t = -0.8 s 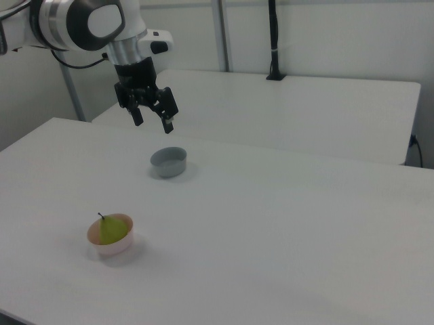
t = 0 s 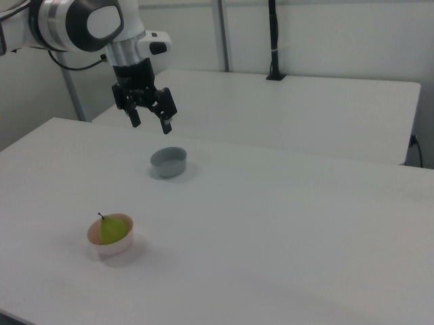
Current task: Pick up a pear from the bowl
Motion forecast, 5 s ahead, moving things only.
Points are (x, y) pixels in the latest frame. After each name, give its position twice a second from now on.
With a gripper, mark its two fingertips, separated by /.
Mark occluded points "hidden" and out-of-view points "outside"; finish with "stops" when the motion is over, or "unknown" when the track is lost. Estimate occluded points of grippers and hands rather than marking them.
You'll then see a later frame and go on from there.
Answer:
green pear: (113, 232) (113, 232) (113, 232) (113, 232) (113, 232) (113, 232) (105, 209) (98, 186) (139, 205) (174, 226) (189, 247)
gripper: (167, 131)/(139, 126) (136, 164)/(107, 161) (118, 206)/(86, 204) (122, 223)/(94, 222) (124, 230)/(99, 230) (123, 230)/(102, 231) (120, 221)/(99, 221) (106, 183)/(84, 184) (141, 192)/(119, 190) (188, 230)/(166, 226) (200, 247)/(178, 243)

